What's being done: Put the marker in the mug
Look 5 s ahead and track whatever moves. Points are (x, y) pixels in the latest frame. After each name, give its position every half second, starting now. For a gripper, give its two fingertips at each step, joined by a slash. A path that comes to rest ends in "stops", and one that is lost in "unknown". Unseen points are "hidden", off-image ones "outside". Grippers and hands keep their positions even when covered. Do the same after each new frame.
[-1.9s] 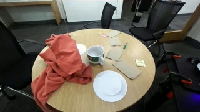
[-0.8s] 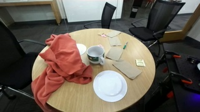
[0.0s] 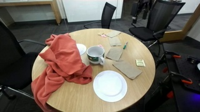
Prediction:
gripper: (143, 19)/(134, 23) (145, 25)/(133, 28) (146, 27)/(133, 29) (146, 27)/(133, 29) (146, 31)/(134, 32) (140, 35)/(129, 34) (136, 36)/(125, 35) (133, 40)/(123, 39) (132, 42)/(123, 41) (129, 43)/(123, 43) (127, 43)/(125, 43)

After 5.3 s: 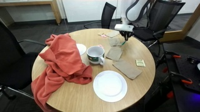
green-capped marker: (125, 42) (127, 28) (126, 16) (123, 11) (122, 12) (121, 13) (107, 18) (103, 20) (103, 22) (102, 23) (98, 25)
gripper: (127, 40)/(126, 40) (128, 26)/(126, 26) (124, 13)/(123, 13) (120, 7)/(119, 7) (117, 10)/(116, 11) (117, 11)/(116, 11) (102, 16)/(102, 16) (90, 11)/(90, 11) (97, 18)/(98, 18) (98, 21)/(99, 22) (93, 21)/(94, 22)

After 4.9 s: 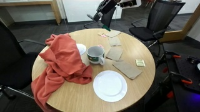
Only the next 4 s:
green-capped marker: (99, 23) (96, 31) (95, 37) (95, 38) (92, 39) (91, 42) (92, 47) (93, 52) (93, 56)
gripper: (95, 21)/(95, 21) (93, 29)/(94, 30) (92, 35)/(93, 36) (92, 36)/(93, 37) (90, 38)/(91, 38) (89, 40)/(90, 41) (89, 43)/(90, 44) (90, 44)/(92, 45) (89, 41)/(96, 46)

